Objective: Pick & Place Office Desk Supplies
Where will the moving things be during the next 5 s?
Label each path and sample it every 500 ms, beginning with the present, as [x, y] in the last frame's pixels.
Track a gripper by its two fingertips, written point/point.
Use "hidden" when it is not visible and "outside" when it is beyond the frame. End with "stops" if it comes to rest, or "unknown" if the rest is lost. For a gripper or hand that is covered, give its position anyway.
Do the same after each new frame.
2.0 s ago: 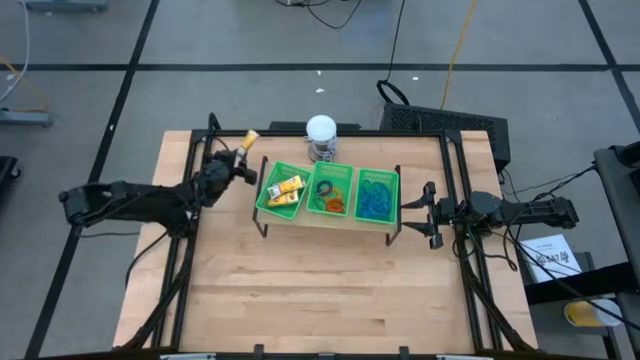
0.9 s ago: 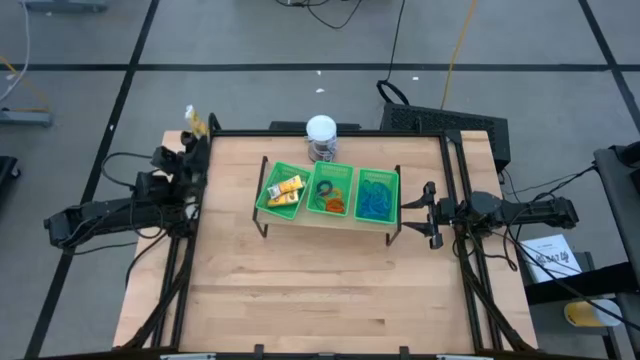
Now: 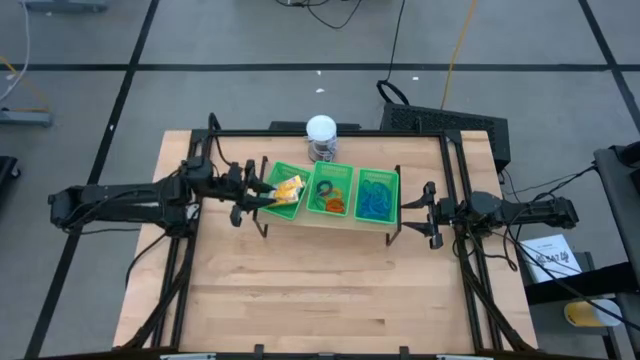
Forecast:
robot's left gripper: [277, 191]/[275, 200] [275, 194]/[274, 203] [275, 192]/[274, 200] [272, 185]/[273, 195] [268, 176]/[269, 190] [228, 159]/[231, 177] [239, 172]/[241, 188] [249, 187]/[249, 203] [252, 192]/[252, 209] stops

